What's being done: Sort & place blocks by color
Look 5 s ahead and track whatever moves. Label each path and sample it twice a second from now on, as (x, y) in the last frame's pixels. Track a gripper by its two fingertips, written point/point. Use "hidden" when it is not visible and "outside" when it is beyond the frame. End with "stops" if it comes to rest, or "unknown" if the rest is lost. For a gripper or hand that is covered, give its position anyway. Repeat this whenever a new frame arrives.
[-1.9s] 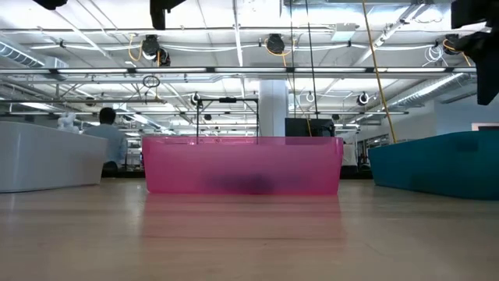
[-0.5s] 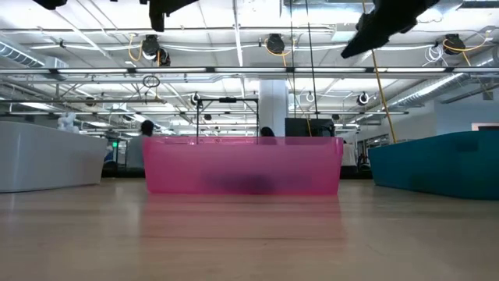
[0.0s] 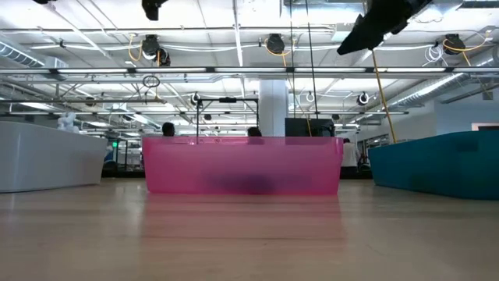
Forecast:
robot's left gripper: outside outside outside (144, 16)/(144, 16) (132, 32)/(132, 32) (132, 56)/(132, 56) (129, 74)/(129, 74) stops
robot's right gripper: (343, 44)/(339, 50) (360, 24)/(356, 31) (380, 31)/(380, 31) (391, 35)/(391, 35) (394, 47)/(394, 47) (397, 47)/(397, 47) (397, 64)/(397, 64) (398, 69)/(398, 69) stops

